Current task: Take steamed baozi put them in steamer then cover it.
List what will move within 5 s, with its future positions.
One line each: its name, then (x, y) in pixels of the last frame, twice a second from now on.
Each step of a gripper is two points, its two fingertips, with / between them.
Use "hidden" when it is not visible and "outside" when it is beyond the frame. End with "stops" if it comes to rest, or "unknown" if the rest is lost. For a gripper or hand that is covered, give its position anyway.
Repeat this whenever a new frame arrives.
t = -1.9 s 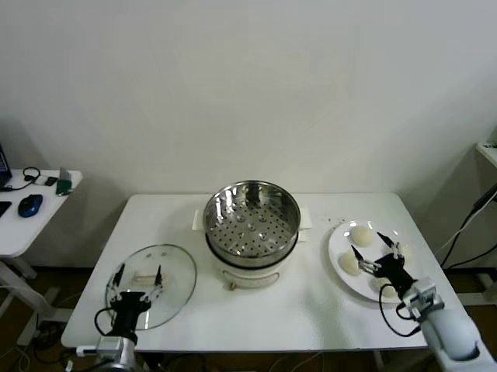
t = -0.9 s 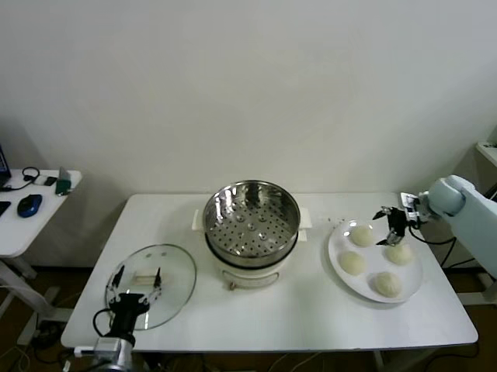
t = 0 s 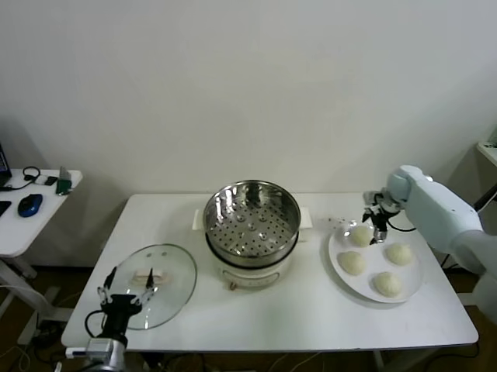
white baozi: (362, 236) (361, 236) (358, 236) (344, 209) (328, 178) (287, 174) (256, 191) (252, 205) stops
robot's right gripper: (364, 222)/(371, 245) (361, 225)/(369, 247) (360, 227)/(367, 246) (359, 217)/(367, 236) (332, 170)/(346, 187) (272, 165)/(293, 177) (244, 191)/(266, 196) (243, 204)/(265, 205) (241, 207)/(267, 208) (258, 185)/(286, 190) (326, 181)/(343, 205)

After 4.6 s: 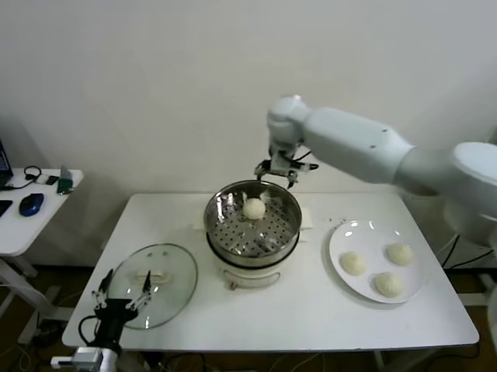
white baozi: (353, 263) (353, 263) (353, 263) (353, 263) (351, 263) (352, 254) (342, 213) (299, 177) (272, 199) (245, 221) (234, 229)
robot's left gripper: (112, 270)/(148, 271) (117, 267)/(153, 269) (117, 269)/(153, 271) (116, 271)/(152, 272) (115, 273)/(151, 274) (113, 273)/(150, 274) (119, 273)/(155, 276) (127, 270)/(163, 273) (126, 269)/(163, 273) (123, 270)/(159, 273) (121, 273)/(157, 276)
robot's right gripper: (264, 181)/(292, 189) (336, 186)/(350, 212) (360, 234)/(368, 261) (357, 249)/(363, 274) (351, 251)/(357, 275) (353, 250)/(358, 271) (346, 200)/(348, 220) (289, 164)/(290, 185) (246, 190)/(248, 210) (233, 218)/(236, 239) (235, 221)/(238, 241)

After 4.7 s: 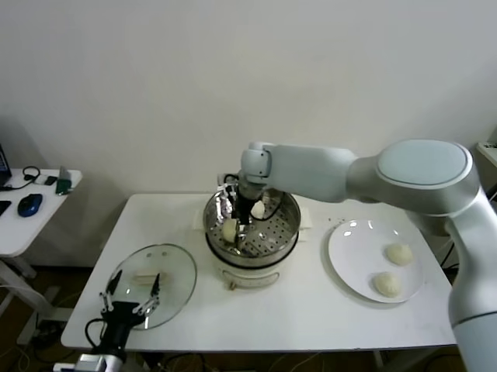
white baozi: (388, 284) (388, 284) (388, 284) (388, 284) (388, 284) (388, 284) (386, 284) (384, 283) (377, 268) (351, 212) (298, 198)
robot's left gripper: (121, 270)/(158, 273) (120, 274)/(157, 277) (119, 274)/(156, 276) (121, 273)/(157, 276) (117, 276)/(154, 279) (116, 281)/(153, 283) (117, 284)/(154, 286) (117, 286)/(153, 288) (116, 286)/(153, 288) (119, 285)/(155, 288) (121, 288)/(157, 291)
robot's right gripper: (234, 222)/(238, 242) (235, 218)/(239, 242) (248, 204)/(254, 229) (318, 205)/(328, 231) (371, 243)/(381, 270) (386, 262)/(396, 290) (384, 268)/(395, 295) (381, 273)/(391, 296) (378, 264)/(388, 285) (342, 201)/(362, 217) (281, 190)/(306, 196)

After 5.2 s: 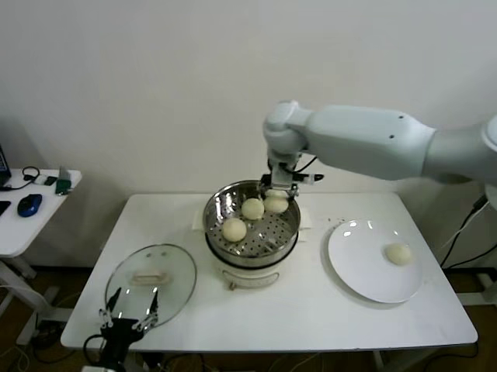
white baozi: (276, 202) (262, 233) (260, 238) (258, 243) stops
white baozi: (399, 253) (399, 253) (399, 253) (399, 253) (399, 253) (399, 253) (399, 253) (398, 253) (397, 253) (388, 242) (365, 214)
robot's left gripper: (120, 288)/(156, 291) (119, 287)/(154, 290) (118, 287)/(153, 290) (118, 286)/(153, 289) (124, 281)/(160, 284) (125, 280)/(161, 283) (122, 282)/(158, 286) (123, 281)/(158, 285) (123, 284)/(158, 287) stops
robot's right gripper: (265, 202)/(290, 205) (251, 235)/(276, 233) (245, 243)/(275, 240) (259, 215)/(289, 217) (328, 187)/(349, 208) (383, 222)/(395, 248) (403, 239)/(413, 265) (399, 239)/(409, 264) (396, 241)/(406, 264) (395, 243)/(404, 264) (394, 235)/(401, 254)

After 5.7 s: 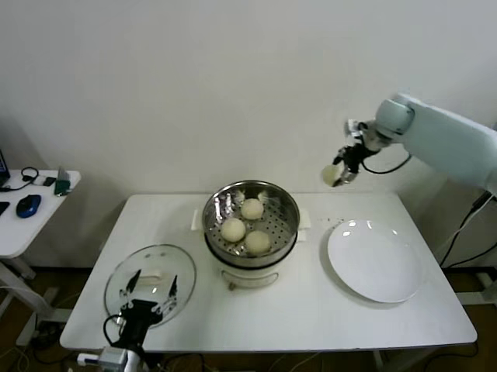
white baozi: (333, 175) (293, 191) (276, 206) (273, 221) stops
robot's left gripper: (139, 271)/(174, 276) (145, 264)/(180, 270) (145, 263)/(179, 270) (145, 263)/(179, 270) (142, 262)/(176, 269) (135, 260)/(170, 267) (135, 261)/(170, 271) (126, 255)/(153, 272) (145, 262)/(154, 281) (147, 264)/(150, 283) (143, 253)/(148, 271)
robot's right gripper: (331, 166)/(332, 186) (285, 179)/(287, 199) (275, 203)/(278, 223) (274, 211)/(279, 234) (279, 200)/(283, 224) (289, 171)/(287, 197) (323, 144)/(303, 164) (369, 164)/(341, 172) (403, 207)/(373, 210) (415, 226)/(385, 229) (419, 235)/(389, 238)

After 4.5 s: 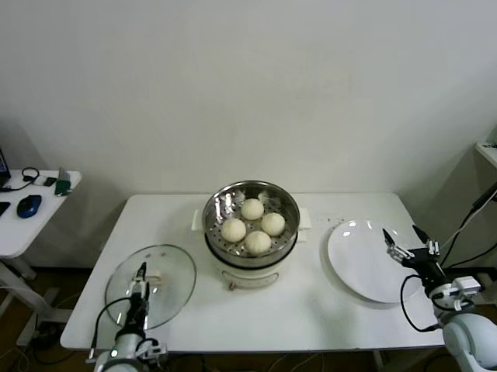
glass lid: (151, 287) (151, 287) (143, 282) (134, 276) (126, 271) (156, 249) (187, 226) (215, 209) (236, 214) (252, 218) (252, 221)
robot's left gripper: (147, 264)/(150, 283) (143, 253)/(148, 271) (146, 253)/(149, 265) (145, 257)/(145, 259) (124, 242)/(124, 244) (108, 205)/(109, 207) (165, 187)/(166, 189) (218, 176)/(218, 178) (243, 181)/(244, 183) (250, 185)/(250, 187) (251, 188)/(251, 191)
robot's right gripper: (415, 226)/(385, 229) (419, 235)/(389, 238) (418, 239)/(388, 242) (420, 238)/(389, 241) (419, 232)/(389, 236) (410, 224)/(380, 229) (408, 223)/(379, 227) (418, 226)/(388, 230) (424, 230)/(393, 234) stops

